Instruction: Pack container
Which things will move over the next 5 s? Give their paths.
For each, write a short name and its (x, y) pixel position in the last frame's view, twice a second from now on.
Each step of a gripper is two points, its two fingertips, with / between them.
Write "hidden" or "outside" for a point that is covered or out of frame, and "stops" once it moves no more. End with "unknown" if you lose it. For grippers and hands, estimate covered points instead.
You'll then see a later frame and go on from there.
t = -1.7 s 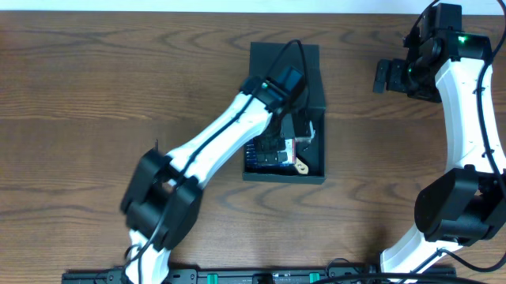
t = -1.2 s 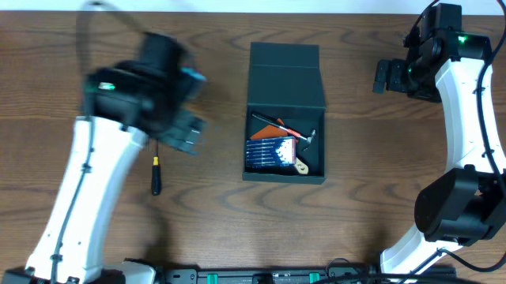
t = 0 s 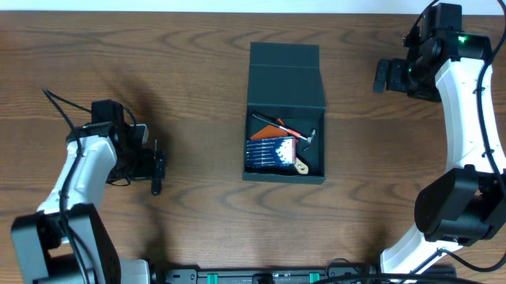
robot's left gripper: (126, 174)/(163, 173) (130, 174)/(166, 175) (136, 170)/(170, 176) (136, 171)/(170, 177) (135, 171)/(170, 175) (140, 174)/(165, 177) (144, 175)/(161, 176) (149, 175)/(157, 176) (152, 177)/(154, 177) (171, 109)/(172, 109) (264, 127)/(264, 129)

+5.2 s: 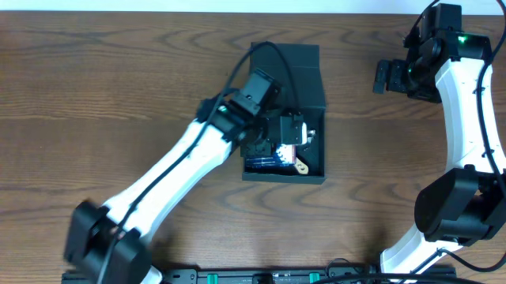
robot's left gripper: (272, 134)/(272, 136) (269, 144)/(269, 152) (268, 135)/(267, 166) (229, 91)/(250, 132) (183, 94)/(195, 97) (197, 97)/(204, 96) (208, 82)/(212, 82) (223, 90)/(227, 89) (235, 93)/(238, 92) (236, 103)/(237, 103) (244, 104)/(244, 104)
robot's right gripper: (375, 86)/(415, 94) (375, 87)/(415, 95) (375, 89)/(415, 96) (385, 91)/(393, 93) (369, 79)/(369, 79) (359, 85)/(359, 85) (346, 89)/(346, 89) (332, 90)/(332, 90) (322, 93)/(322, 93) stops

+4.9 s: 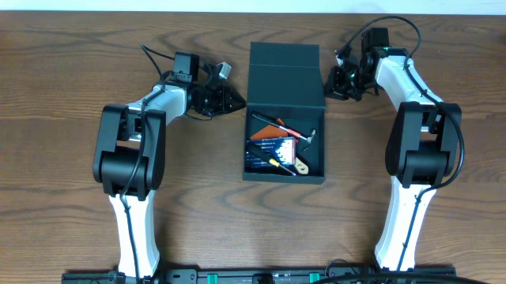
dark box with hinged lid: (285, 113) (285, 109) (284, 104) (284, 97) (286, 96) (287, 118) (284, 142) stops
robot's left gripper: (243, 104)/(244, 104) (246, 90)/(247, 90) (250, 81)/(250, 81) (251, 81)/(251, 81) (249, 75)/(250, 75) (235, 101)/(235, 101) (192, 107)/(199, 109) (207, 104)/(207, 104) (230, 106)/(230, 106) (236, 108)/(237, 108) (241, 118)/(242, 118)
robot's right gripper: (321, 93)/(321, 93) (318, 91)/(318, 91) (315, 89)/(315, 89) (312, 87)/(312, 87) (319, 78)/(319, 78) (332, 107)/(333, 108) (358, 104)/(361, 104) (344, 104)/(344, 104) (322, 117)/(322, 117) (323, 136)/(323, 136) (321, 142)/(321, 142)

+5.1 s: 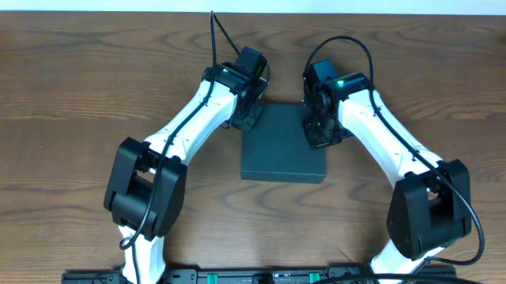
robot's left gripper: (241, 120)/(241, 120) (239, 122)/(240, 122) (241, 110)/(242, 110) (246, 118)/(246, 118) (246, 121)/(247, 121) (180, 81)/(217, 97) (107, 91)/(158, 98) (112, 149)/(162, 153) (113, 156)/(162, 160) stops
robot's right gripper: (321, 142)/(321, 142) (321, 142)/(321, 142) (321, 142)/(321, 142) (321, 142)/(321, 142) (321, 142)/(321, 142) (313, 86)/(351, 79) (376, 55)/(426, 56) (379, 135)/(429, 139) (374, 165)/(422, 168) (372, 181)/(419, 184) (371, 169)/(418, 170)

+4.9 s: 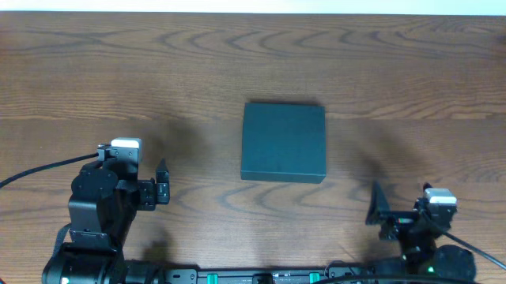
robot's left gripper: (114, 156)/(162, 161) (114, 156)/(163, 161) (114, 156)/(163, 161) (114, 156)/(163, 161) (114, 170)/(162, 175) (115, 148)/(164, 150) (130, 158)/(174, 163) stops
robot's right gripper: (375, 181)/(423, 183) (353, 161)/(397, 158) stops

